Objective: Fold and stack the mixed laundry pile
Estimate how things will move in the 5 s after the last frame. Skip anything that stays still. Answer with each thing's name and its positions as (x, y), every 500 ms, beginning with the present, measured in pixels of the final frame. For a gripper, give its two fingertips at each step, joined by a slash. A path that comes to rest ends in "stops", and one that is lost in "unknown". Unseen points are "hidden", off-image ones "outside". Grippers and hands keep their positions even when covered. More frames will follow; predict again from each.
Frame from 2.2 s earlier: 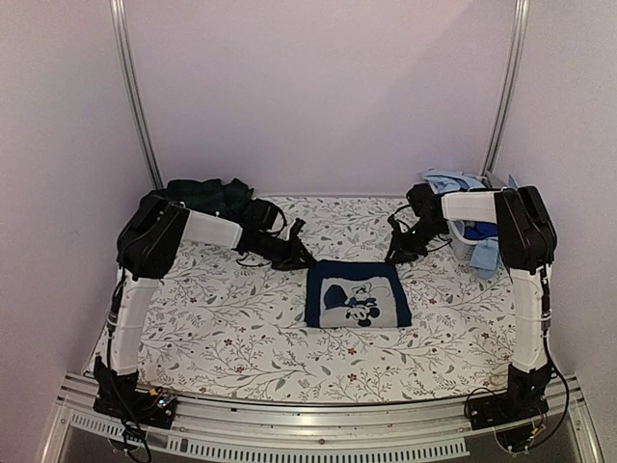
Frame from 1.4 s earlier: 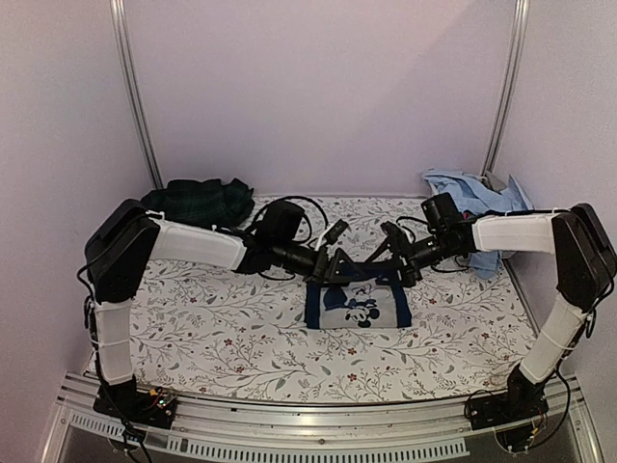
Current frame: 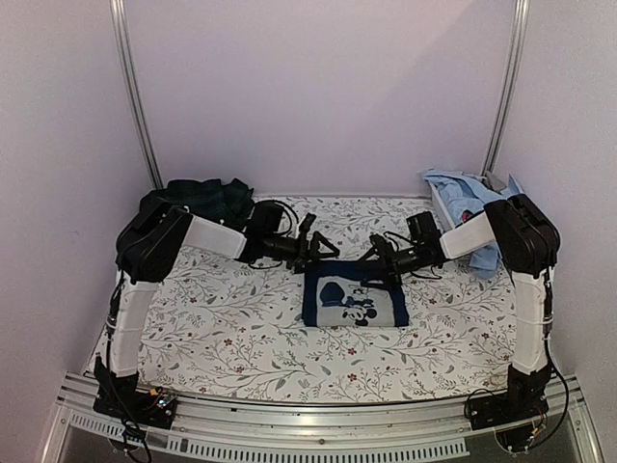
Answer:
navy cartoon-print T-shirt: (354, 293) (354, 293) (354, 293) (354, 293) (355, 292) (356, 291) (354, 290) (352, 291) (359, 285) (384, 264) (409, 243)
robot's left gripper: (321, 263)/(337, 252) (335, 241)/(358, 263) (386, 303)/(392, 325) (395, 314)/(398, 334) (397, 320)/(398, 330) (399, 314)/(399, 315) (399, 304)/(399, 304) (396, 308)/(396, 309) (396, 308)/(396, 310) (349, 258)/(371, 288) (287, 249)/(318, 266)
robot's right gripper: (356, 265)/(362, 283) (399, 243)/(405, 261) (411, 273)/(419, 292) (412, 277)/(421, 295) (413, 280)/(422, 299) (408, 286)/(418, 311) (392, 288)/(401, 310) (383, 278)/(388, 296) (380, 279)/(381, 282) (379, 254)/(380, 255) (414, 212)/(415, 212)

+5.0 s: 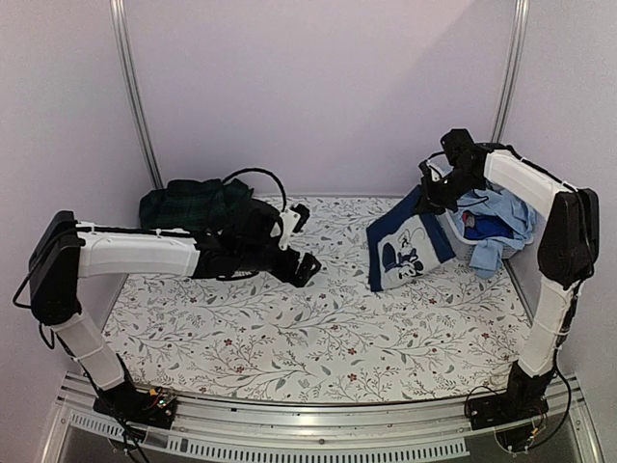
navy cartoon-print T-shirt: (409, 243) (405, 249) (356, 283) (336, 297) (337, 297) (344, 305) (338, 309) stops
robot's left gripper: (287, 249)/(318, 266) (246, 248)/(279, 260) (217, 253)/(251, 255) (217, 267)/(247, 258) (284, 304)/(300, 302) (289, 295)/(301, 292) (273, 274)/(286, 269) (307, 332)/(317, 329) (268, 286)/(283, 276) (229, 279)/(251, 260) (218, 287)/(240, 267)
robot's right gripper: (414, 212)/(415, 212) (421, 211)/(423, 211) (323, 285)/(324, 284) (295, 256)/(309, 260) (351, 277)/(362, 280) (355, 312)/(366, 315) (348, 309)/(360, 313) (358, 333)/(365, 341) (334, 292)/(343, 293) (276, 331)/(283, 324) (288, 350)/(295, 340)

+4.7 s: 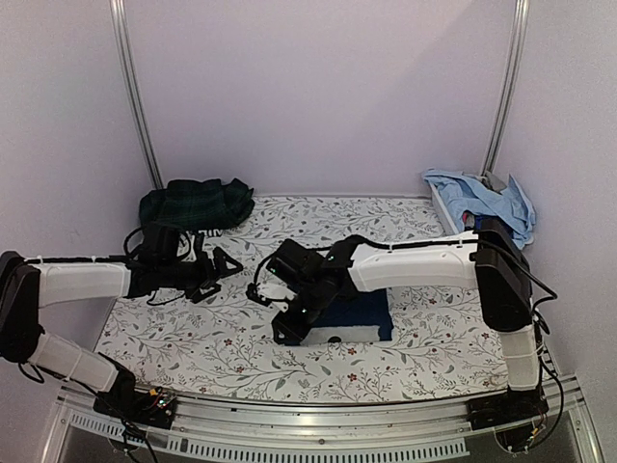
navy cartoon-print T-shirt: (338, 308) (338, 308) (337, 305) (334, 302) (326, 292) (318, 282) (291, 237) (273, 216) (246, 190) (230, 181) (213, 191)
robot's left gripper: (220, 287)/(242, 267) (218, 298)/(239, 278) (233, 307)/(252, 283) (271, 303)/(288, 276) (288, 298)/(295, 286) (299, 268)/(300, 267) (269, 217)/(270, 217) (255, 197)/(256, 197) (238, 170)/(239, 170) (219, 152)/(220, 152) (200, 165)/(201, 165)
robot's right gripper: (278, 341)/(284, 333) (292, 344)/(292, 343) (288, 323)/(288, 323) (282, 314)/(282, 314) (272, 303)/(272, 302) (278, 305)/(294, 289) (323, 280)/(352, 263) (325, 283)/(354, 268) (319, 282)/(348, 267) stops

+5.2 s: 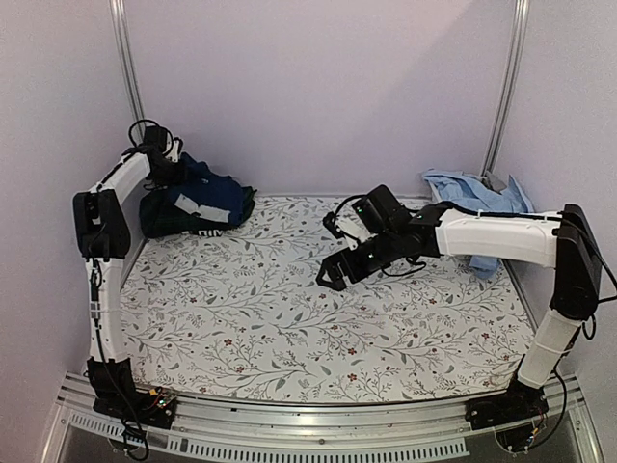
robot's left gripper: (185, 179)/(186, 179) (161, 192)/(173, 189) (147, 192)/(167, 185) (159, 151)/(185, 143) (173, 183)/(190, 168) (166, 192)/(179, 174) (158, 200)/(174, 182) (154, 209)/(172, 191) (109, 146)/(135, 129) (143, 120)/(175, 109) (193, 145)/(227, 143)
robot's right gripper: (319, 281)/(348, 267) (317, 283)/(348, 271) (316, 277)/(347, 266) (352, 222)/(384, 220) (355, 225)/(387, 225) (358, 230)/(390, 233) (361, 233)/(394, 236) (366, 231)/(399, 233) (373, 221)/(404, 221) (401, 179)/(430, 182) (400, 194)/(426, 196)

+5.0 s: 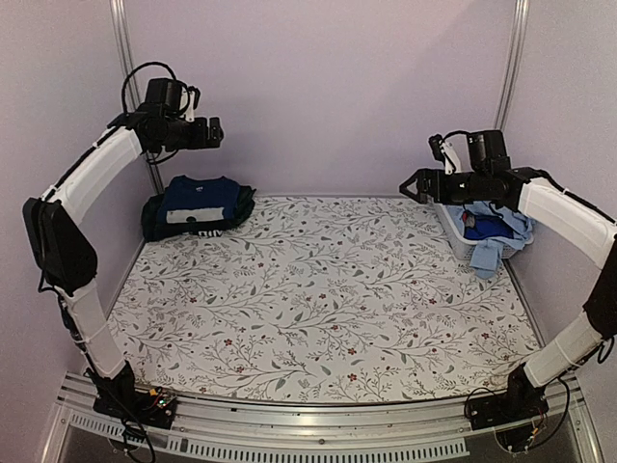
light blue shirt: (485, 210) (485, 210) (485, 210) (485, 210) (485, 210) (484, 211) (482, 198) (482, 190) (480, 195) (477, 207) (478, 210)
robot's left gripper: (189, 139)/(223, 136) (211, 180)/(244, 180) (209, 182)/(243, 181) (210, 192)/(243, 191) (209, 199)/(242, 198) (209, 199)/(242, 198) (211, 196)/(244, 195) (212, 196)/(245, 195) (208, 202)/(241, 200) (208, 203)/(240, 202) (205, 206)/(237, 204)
robot's right gripper: (400, 189)/(427, 191) (452, 169)/(476, 182) (469, 171)/(494, 180) (476, 206)/(501, 215) (473, 186)/(501, 196) (469, 197)/(484, 200) (482, 151)/(482, 151) (484, 104)/(484, 104) (491, 127)/(491, 128) (465, 189)/(465, 189) (463, 197)/(482, 198)

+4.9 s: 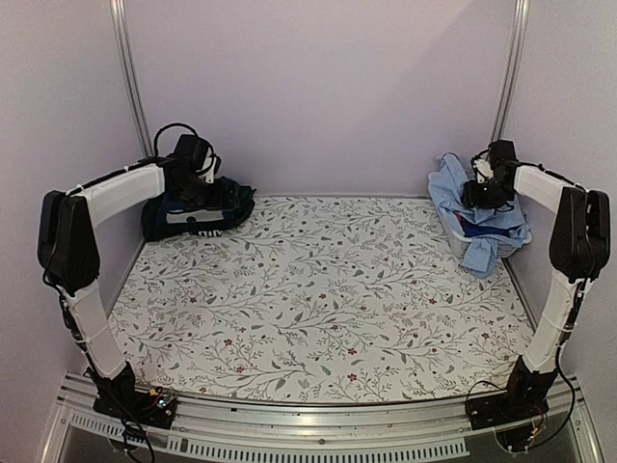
light blue shirt: (478, 210) (478, 210) (478, 210) (476, 210) (475, 211) (474, 212) (473, 213) (476, 218) (472, 212) (466, 214) (464, 214)
grey button-up shirt: hidden (496, 190) (496, 190) (493, 165) (505, 139) (514, 118) (514, 105) (428, 119) (341, 162) (336, 251) (332, 292)
robot's left gripper: (205, 206)/(237, 204) (205, 206)/(236, 204) (203, 206)/(235, 204) (202, 200)/(234, 198) (203, 196)/(235, 194) (203, 187)/(235, 184) (205, 177)/(236, 173) (206, 178)/(236, 173) (206, 181)/(236, 175) (203, 193)/(233, 187) (280, 194)/(308, 198)
robot's right gripper: (462, 201)/(480, 201) (485, 144)/(510, 156) (478, 186)/(498, 196) (500, 144)/(501, 145) (515, 74)/(516, 75) (537, 17)/(537, 17) outside outside outside (325, 108)/(329, 111) (387, 155)/(407, 163)

